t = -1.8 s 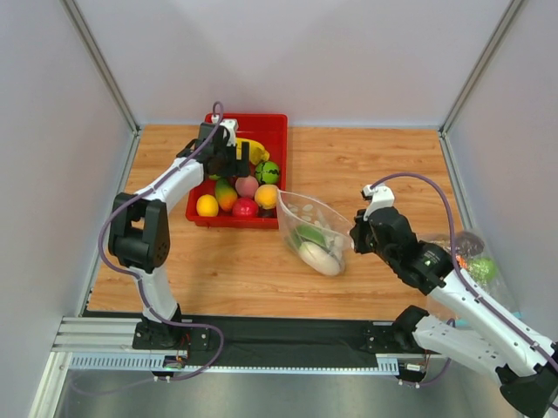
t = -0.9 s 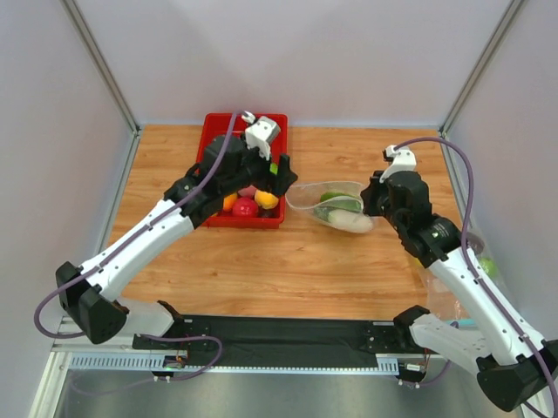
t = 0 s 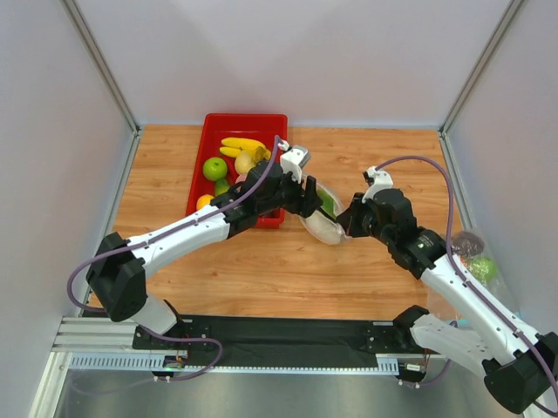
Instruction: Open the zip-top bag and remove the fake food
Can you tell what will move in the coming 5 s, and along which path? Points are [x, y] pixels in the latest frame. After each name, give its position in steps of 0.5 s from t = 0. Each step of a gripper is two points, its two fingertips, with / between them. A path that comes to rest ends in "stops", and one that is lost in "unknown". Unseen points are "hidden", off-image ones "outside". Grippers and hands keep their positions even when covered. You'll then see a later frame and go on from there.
clear polka-dot zip-top bag: [321, 213] [320, 219] [323, 220] [330, 222] [338, 224] [337, 227] [325, 225] [319, 224] [314, 222] stops
white radish with green leaves: [323, 224] [323, 228] [325, 230] [333, 230] [340, 233] [336, 239] [327, 237] [324, 232] [317, 222] [312, 221] [309, 223]
robot's left gripper: [305, 192]/[323, 202] [313, 202]/[331, 211] [311, 215]/[331, 226] [318, 219]/[339, 228] [329, 220]/[349, 227] [330, 224]/[342, 228] [322, 218]/[335, 223] [318, 207]/[331, 213] [312, 198]/[324, 202] [314, 182]/[319, 184] [317, 208]/[322, 211]
robot's right gripper: [338, 218]/[338, 218] [336, 223]/[336, 223] [334, 228]/[334, 228] [331, 230]/[331, 230] [332, 230]/[332, 230] [332, 231]/[332, 231] [338, 231]/[338, 231] [338, 233]/[338, 233] [334, 239]/[334, 239] [332, 244]/[332, 244] [331, 246]/[331, 246]

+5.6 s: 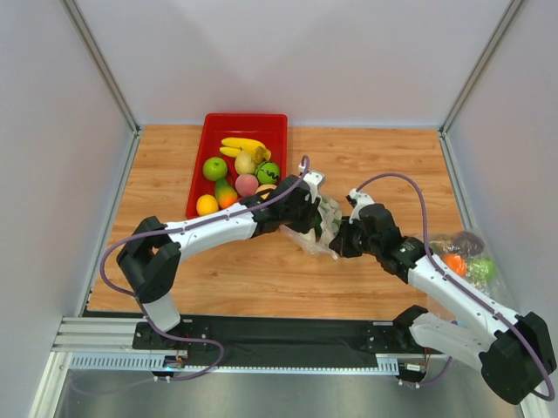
clear polka-dot zip-top bag: [314, 226] [316, 227] [318, 228] [315, 231] [313, 237] [313, 242] [310, 246] [313, 246] [315, 246] stops
white radish with green leaves: [308, 228] [311, 230] [314, 234] [309, 237] [306, 243] [306, 246] [304, 242] [301, 230] [298, 205] [282, 164] [233, 148]
dark green cucumber: [319, 226] [322, 228] [325, 230] [327, 234] [329, 239] [326, 245] [317, 249] stops
robot's left gripper: [307, 221]/[314, 224] [299, 217]/[314, 223] [302, 223]/[322, 229] [305, 225]/[319, 231] [309, 232]/[319, 241] [311, 232]/[320, 243] [306, 233]/[314, 244] [299, 226]/[307, 239] [310, 192]/[321, 203] [271, 151]/[286, 156] [228, 135]/[244, 137]
robot's right gripper: [330, 245]/[330, 245] [329, 248]/[329, 248] [328, 248]/[328, 248] [329, 245]/[339, 243] [332, 217]/[350, 214] [320, 223]/[340, 221] [324, 229]/[324, 229] [328, 230]/[328, 230] [331, 230]/[331, 230] [335, 233]/[335, 233] [335, 233]/[336, 233]

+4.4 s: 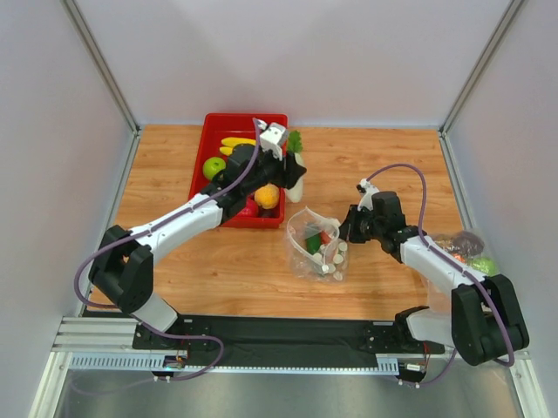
clear polka-dot zip-top bag: [316, 246] [317, 246] [318, 246] [319, 247] [321, 247] [321, 248] [322, 248] [321, 255] [321, 258] [319, 259] [308, 264]
white radish with green leaves: [295, 170] [235, 144] [229, 165] stops
dark green cucumber: [315, 248] [315, 248] [316, 248] [317, 248] [318, 248] [319, 249] [320, 250] [320, 257] [319, 259] [317, 259] [305, 263]
red chili pepper: [325, 243] [326, 243] [327, 243] [328, 244] [329, 244] [330, 244] [330, 245] [330, 255] [329, 259] [325, 264] [313, 270]
thin green chili pepper: hidden hidden hidden hidden hidden hidden [341, 259] [336, 269] [334, 272] [330, 274] [317, 281]
robot's left gripper: [290, 161]/[304, 168] [228, 130]/[244, 132] [218, 156]/[241, 160] [222, 144]/[248, 150] [300, 184]/[321, 200] [314, 221]/[329, 229] [313, 238]/[328, 244] [315, 237]/[329, 243] [319, 240]/[334, 245] [321, 243]/[329, 248] [314, 254]/[320, 261]
robot's right gripper: [335, 233]/[335, 233] [335, 233]/[335, 233] [336, 233]/[336, 233] [337, 234]/[337, 234] [337, 233]/[337, 233] [337, 233]/[337, 233] [338, 232]/[338, 232] [339, 241]/[339, 241] [339, 244]/[339, 244] [341, 245]/[344, 245] [332, 236]/[349, 235]

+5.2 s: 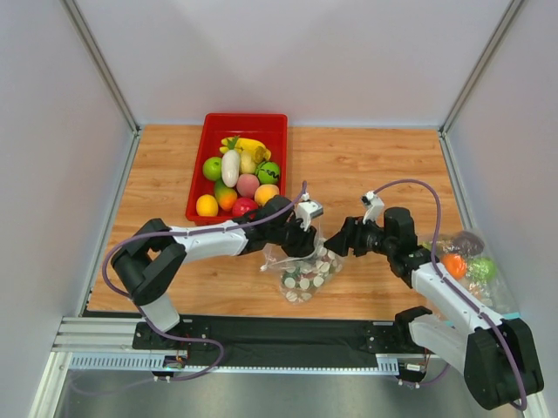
clear polka-dot zip-top bag: [303, 267] [300, 262] [298, 257] [298, 259] [295, 259] stops
dark green cucumber: [299, 266] [296, 262] [294, 259] [297, 254] [307, 235] [301, 194] [251, 148] [219, 170] [217, 176] [215, 183] [214, 188]
red chili pepper: [308, 273] [305, 271] [301, 272] [299, 274] [298, 271] stops
robot's left gripper: [310, 251]/[316, 258] [311, 249]/[317, 256] [303, 247]/[308, 255] [300, 247]/[304, 256] [313, 225]/[318, 234] [314, 188]/[321, 196] [242, 132]/[253, 133] [211, 154]/[221, 154] [207, 171]/[226, 173] [206, 157]/[231, 160] [266, 163]/[284, 179]
robot's right gripper: [324, 243]/[338, 240] [319, 247]/[319, 247] [324, 242]/[324, 242] [326, 243]/[326, 243] [323, 246]/[323, 246] stops

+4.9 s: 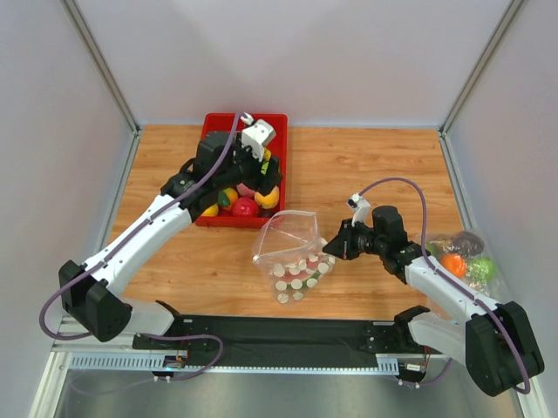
clear polka-dot zip-top bag: [293, 256] [293, 256] [294, 261] [298, 272] [305, 275] [306, 274] [305, 274] [305, 273] [308, 273] [311, 272] [315, 272]
red chili pepper: [296, 268] [296, 268] [300, 270] [308, 273] [317, 274] [317, 272] [315, 271] [315, 271] [318, 269] [321, 266] [326, 261]
thin green chili pepper: [304, 280] [304, 280] [307, 282] [313, 286] [321, 287] [322, 285] stops
robot's left gripper: [262, 161]/[282, 176] [294, 210]/[299, 220] [299, 241]/[302, 249] [304, 265]/[307, 272] [308, 266]/[312, 272] [304, 261]/[309, 267] [309, 266]/[316, 273] [313, 267]/[323, 277] [317, 262]/[327, 272] [325, 261]/[335, 271] [327, 259]/[339, 273]
robot's right gripper: [323, 248]/[323, 248] [324, 248]/[324, 248] [324, 247]/[324, 247] [324, 247]/[324, 247] [330, 243]/[339, 241] [327, 257]/[344, 258] [331, 284]/[331, 284] stops

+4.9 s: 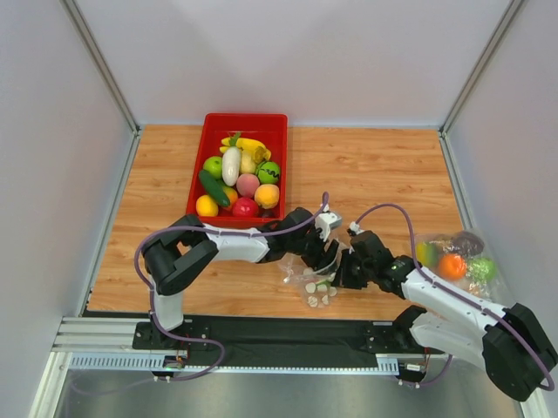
clear polka-dot zip-top bag: [315, 271] [318, 277] [322, 279] [319, 272] [307, 269] [299, 270] [298, 271] [304, 273] [311, 275] [314, 275] [312, 268]
red chili pepper: [325, 260] [330, 263] [336, 266] hidden hidden [294, 267] [295, 267] hidden hidden hidden hidden
thin green chili pepper: [324, 282] [326, 286] [328, 286] [321, 280] [311, 278] [305, 280] [304, 280] [309, 283] [316, 284] [317, 282] [315, 275]
robot's left gripper: [327, 260]/[338, 272] [330, 262]/[340, 277] [332, 263]/[343, 279] [335, 267]/[338, 271] [317, 263]/[319, 267] [311, 263]/[312, 264] [313, 263]/[318, 269] [316, 263]/[324, 272] [325, 261]/[335, 274] [331, 263]/[336, 270] [330, 262]/[330, 262]
robot's right gripper: [332, 284]/[332, 284] [336, 284]/[336, 284] [342, 283]/[342, 283] [342, 278]/[342, 278] [340, 274]/[340, 275] [319, 259]/[335, 260] [324, 264]/[324, 264] [331, 268]/[331, 268] [336, 272]/[336, 272] stops

